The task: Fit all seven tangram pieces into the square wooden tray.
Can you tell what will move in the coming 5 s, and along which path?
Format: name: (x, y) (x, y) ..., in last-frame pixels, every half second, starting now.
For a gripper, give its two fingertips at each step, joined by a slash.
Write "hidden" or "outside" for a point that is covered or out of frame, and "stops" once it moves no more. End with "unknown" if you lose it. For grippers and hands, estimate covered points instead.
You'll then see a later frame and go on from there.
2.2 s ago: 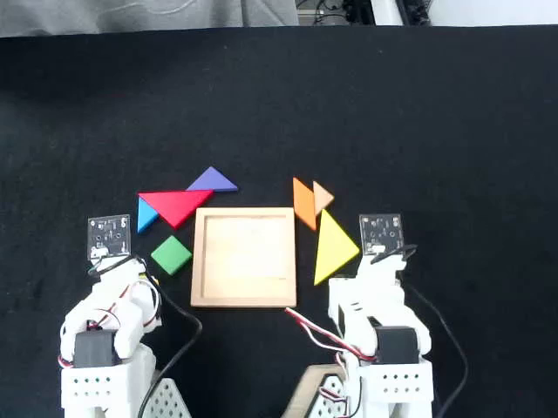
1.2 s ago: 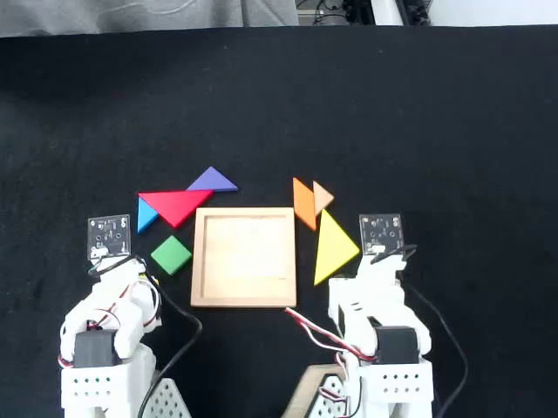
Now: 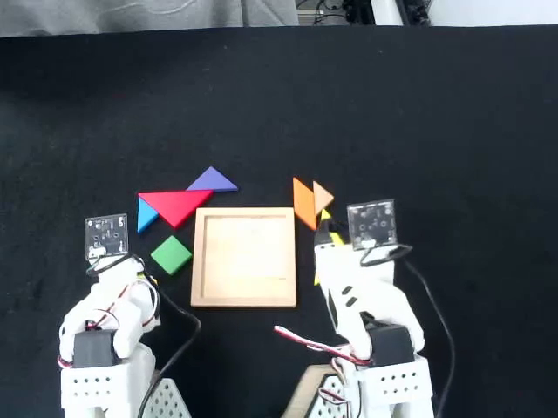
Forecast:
large red triangle: (176, 205) (176, 205) (176, 205) (176, 205) (176, 205) (176, 213) (174, 223) (174, 223) (169, 223) (154, 219) (153, 218)
small blue triangle: (146, 215) (146, 215) (146, 215) (146, 215) (146, 215) (139, 230) (135, 254) stops
left gripper: (144, 284)/(151, 282) (120, 249)/(132, 249) (109, 190)/(128, 194) (129, 186)/(153, 197) (150, 177)/(166, 191) (149, 199)/(160, 207) (135, 212)/(149, 222) (155, 205)/(197, 235) (158, 204)/(202, 240) (146, 199)/(183, 228) (146, 199)/(185, 220)

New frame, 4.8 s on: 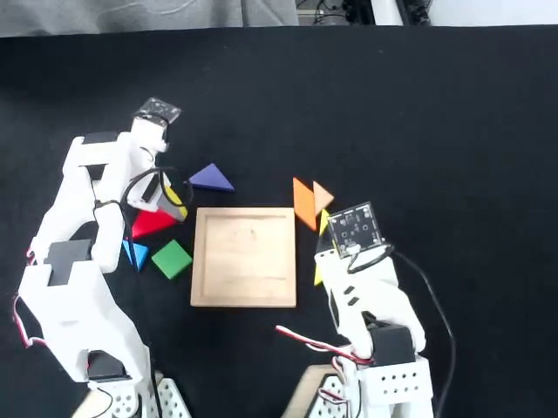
large red triangle: (153, 218) (153, 218) (148, 219) (144, 216) (70, 226) (52, 228) stops
left gripper: (146, 199)/(185, 220) (146, 199)/(185, 219) (144, 199)/(183, 229) (139, 197)/(177, 225) (127, 188)/(171, 209) (93, 197)/(137, 212) (53, 212)/(96, 220) (36, 218)/(80, 222) (36, 221)/(79, 218) (38, 219)/(81, 216) (37, 219)/(73, 219)

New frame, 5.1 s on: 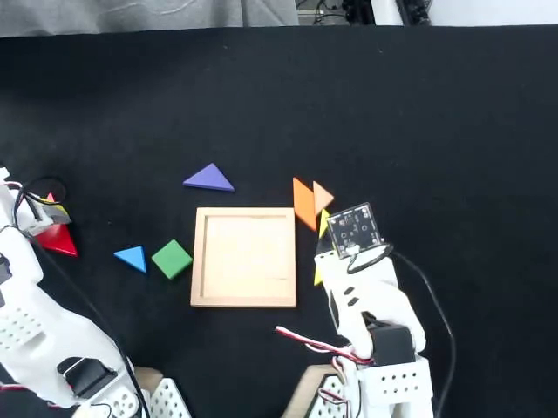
large red triangle: (51, 230) (66, 207) (134, 219) (229, 263) (250, 279) (244, 283) (244, 281) (244, 280) (244, 280) (247, 289) (247, 289)
left gripper: (37, 219)/(71, 220) (51, 195)/(87, 205) (124, 203)/(150, 226) (228, 242)/(238, 278) (248, 257)/(255, 297) (243, 261)/(248, 302) (242, 258)/(248, 301) (239, 252)/(246, 281) (235, 245)/(244, 256) (234, 253)/(242, 262) (217, 209)/(230, 213)
right gripper: (329, 224)/(337, 222) (329, 224)/(337, 222) (357, 219)/(366, 219) (405, 212)/(414, 215) (415, 211)/(424, 214) stops

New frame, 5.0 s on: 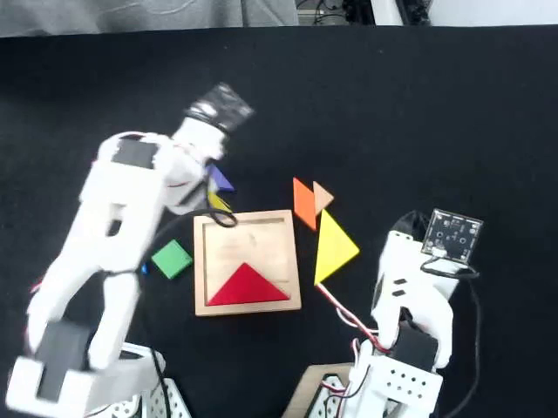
large yellow triangle: (332, 248) (332, 248) (332, 248) (332, 248) (332, 248) (332, 248) (332, 248) (332, 248) (332, 251) (333, 257) (334, 263)
left gripper: (217, 209)/(230, 213) (144, 216)/(175, 212) (148, 250)/(178, 244) (142, 262)/(161, 258) (137, 266)/(146, 265) stops
right gripper: (414, 211)/(423, 214) (401, 208)/(411, 211) (394, 206)/(409, 210) (360, 228)/(378, 228) (337, 242)/(357, 239) (321, 246)/(350, 242) (318, 254)/(350, 249) (314, 246)/(350, 242) (317, 237)/(353, 234) (319, 242)/(355, 237) (321, 247)/(356, 240)

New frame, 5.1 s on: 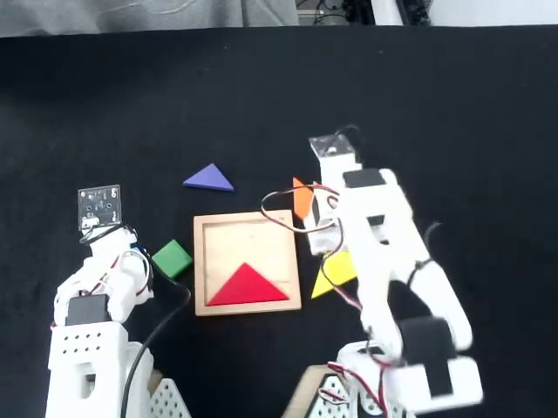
large yellow triangle: (334, 264) (334, 264) (334, 264) (332, 251) (330, 239) (328, 226) (330, 224) (332, 222) (337, 219) stops
small tan triangle: (321, 198) (321, 198) (321, 198) (319, 190) (317, 183) (315, 176) stops
right gripper: (322, 248)/(357, 240) (335, 266)/(364, 255) (348, 282)/(371, 269) (336, 265)/(364, 255) (324, 247)/(357, 242) (312, 230)/(350, 228) (315, 227)/(353, 226) (317, 223)/(356, 224) (322, 220)/(361, 221) stops

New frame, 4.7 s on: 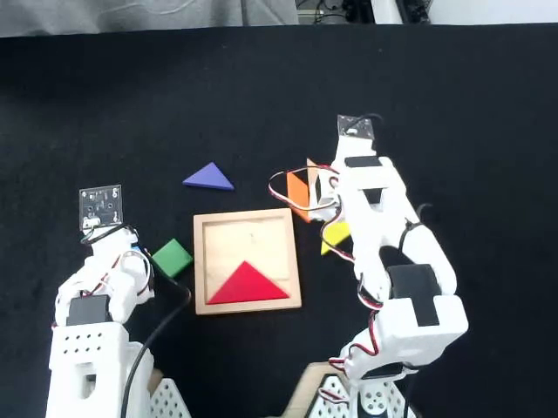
large yellow triangle: (338, 219) (338, 219) (327, 213) (285, 224) (214, 256) (211, 259) (216, 261) stops
right gripper: (324, 220)/(362, 221) (325, 219)/(362, 219) (313, 215)/(351, 212) (270, 229)/(309, 222) (200, 265)/(238, 250) (198, 268)/(234, 253) (202, 269)/(236, 253) (216, 279)/(244, 261) (230, 289)/(251, 269) (232, 290)/(251, 270) (228, 286)/(248, 266)

